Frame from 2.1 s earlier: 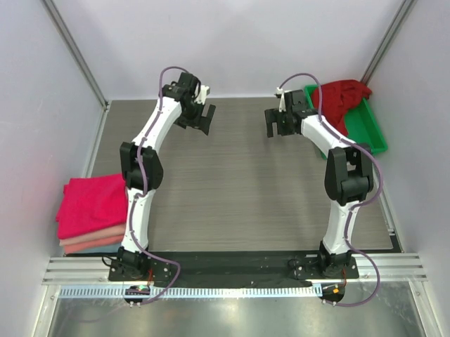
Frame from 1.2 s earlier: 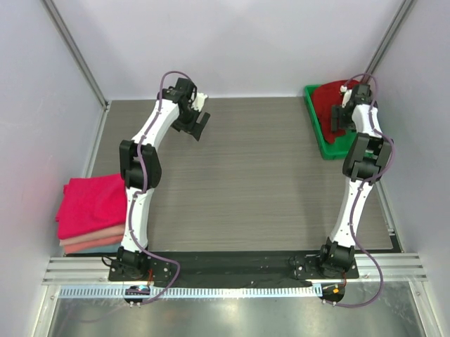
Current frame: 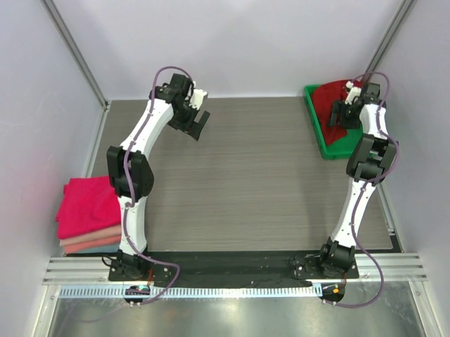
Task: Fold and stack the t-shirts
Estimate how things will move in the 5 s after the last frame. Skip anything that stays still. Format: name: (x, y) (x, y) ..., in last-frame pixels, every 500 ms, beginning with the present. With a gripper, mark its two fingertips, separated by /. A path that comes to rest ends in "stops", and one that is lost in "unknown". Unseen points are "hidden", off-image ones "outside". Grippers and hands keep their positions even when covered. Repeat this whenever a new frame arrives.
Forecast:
dark red t-shirt: (337, 105) (337, 105) (337, 105) (337, 105) (353, 86) (302, 107) (249, 136) (243, 146) (245, 152) (245, 152) (235, 141)
robot's left gripper: (180, 129)/(199, 139) (186, 132)/(204, 144) (182, 134)/(201, 146) (169, 132)/(188, 147) (150, 129)/(173, 144) (142, 155)/(166, 165) (144, 169)/(167, 177) (169, 154)/(184, 156) (181, 141)/(192, 143) (206, 148)/(206, 148) (191, 126)/(191, 126)
robot's right gripper: (326, 125)/(341, 127) (335, 119)/(339, 119) (337, 122)/(342, 122) (339, 124)/(339, 124) (358, 49)/(358, 49) (313, 14)/(313, 14) (288, 59)/(288, 59) (276, 116)/(276, 116) (288, 143)/(288, 143) (292, 148)/(292, 148) (283, 107)/(283, 107)

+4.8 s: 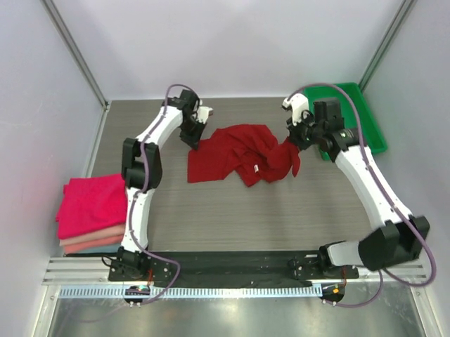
dark red t-shirt: (243, 154) (224, 122) (242, 160) (243, 161) (243, 162) (231, 132) (226, 137) (227, 158) stops
robot's left gripper: (197, 148)/(197, 148) (195, 135)/(195, 135) (213, 160)/(219, 169) (199, 145)/(208, 149) (208, 144)/(216, 146) (203, 121)/(203, 121) (195, 127)/(198, 130) (193, 143)/(199, 149) (195, 160)/(200, 167) (207, 173)/(211, 179) (209, 164)/(209, 164)
robot's right gripper: (291, 139)/(291, 139) (279, 58)/(279, 58) (290, 97)/(290, 97) (296, 107)/(296, 107) (296, 115)/(296, 115) (290, 93)/(290, 93) (295, 87)/(295, 87) (295, 126)/(295, 126) (294, 134)/(294, 134) stops

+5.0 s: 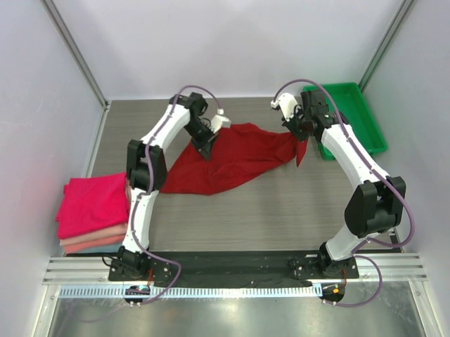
dark red t-shirt: (227, 158) (227, 158) (229, 159) (229, 159) (230, 160) (232, 163) (235, 167) stops
robot's left gripper: (209, 160)/(209, 160) (183, 153)/(186, 156) (208, 170)/(212, 172) (206, 176)/(209, 178) (204, 166)/(204, 166) (180, 158)/(180, 158) (173, 196)/(178, 201) (194, 183)/(200, 186) (200, 167)/(208, 172) (198, 169)/(205, 171) (204, 172)/(205, 173)
robot's right gripper: (295, 134)/(295, 134) (297, 121)/(297, 121) (303, 142)/(303, 142) (306, 144)/(306, 144) (306, 137)/(306, 137) (313, 109)/(313, 109) (311, 142)/(311, 142) (313, 146)/(313, 146) (316, 147)/(316, 147) stops

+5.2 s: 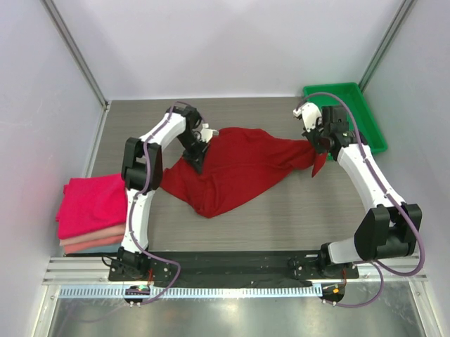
dark red t-shirt: (236, 167) (239, 121) (243, 107) (235, 140) (233, 171) (238, 188) (236, 181) stops
robot's left gripper: (201, 173)/(201, 173) (167, 105)/(167, 105) (142, 86)/(142, 86) (84, 75)/(84, 75) (142, 90)/(142, 90) (171, 125)/(171, 125) (170, 111)/(170, 111) (175, 112)/(175, 112) stops
robot's right gripper: (318, 144)/(318, 144) (327, 72)/(327, 72) (338, 57)/(338, 57) (397, 76)/(397, 76) (333, 71)/(333, 71) (282, 122)/(282, 122) (280, 106)/(285, 103) (289, 126)/(294, 123) (282, 142)/(286, 140) (281, 140)/(284, 138) (284, 139)/(284, 139)

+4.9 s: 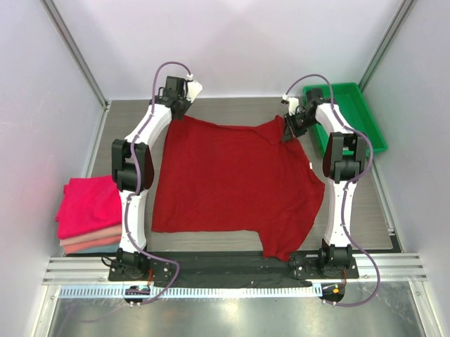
dark red t-shirt: (236, 180) (233, 157) (235, 127) (257, 169) (250, 191) (242, 199) (240, 182) (238, 163) (237, 160) stops
robot's left gripper: (177, 113)/(177, 113) (157, 77)/(157, 77) (108, 72)/(108, 72) (58, 101)/(58, 101) (112, 91)/(112, 91) (160, 130)/(160, 130) (165, 121)/(165, 121) (159, 104)/(159, 104) (166, 110)/(166, 110) (161, 99)/(161, 99) (159, 107)/(159, 107)
robot's right gripper: (283, 140)/(283, 140) (310, 77)/(310, 77) (351, 68)/(351, 68) (448, 101)/(449, 101) (379, 56)/(379, 56) (311, 106)/(311, 106) (301, 99)/(301, 99) (290, 86)/(290, 86) (292, 92)/(292, 92) (299, 76)/(299, 76) (303, 89)/(303, 89)

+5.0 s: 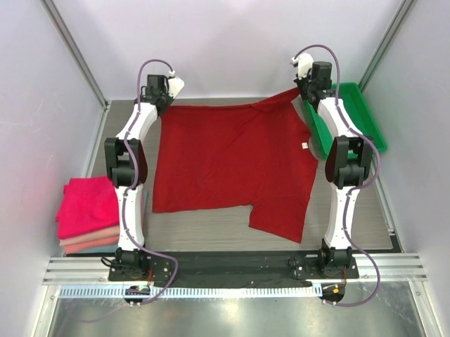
dark red t-shirt: (236, 159) (236, 161) (238, 167) (238, 172) stops
robot's left gripper: (159, 107)/(159, 107) (157, 110)/(157, 110) (157, 122)/(157, 122) (158, 134)/(158, 134) (159, 146)/(159, 146) (161, 152)/(161, 153) (154, 115)/(162, 120) (148, 125)/(158, 129) (149, 125)/(159, 129) (151, 128)/(160, 131) (155, 128)/(163, 130)
robot's right gripper: (303, 89)/(303, 89) (305, 95)/(305, 95) (304, 106)/(304, 106) (302, 119)/(302, 119) (299, 127)/(299, 127) (296, 142)/(297, 142) (309, 119)/(316, 118) (301, 126)/(307, 125) stops

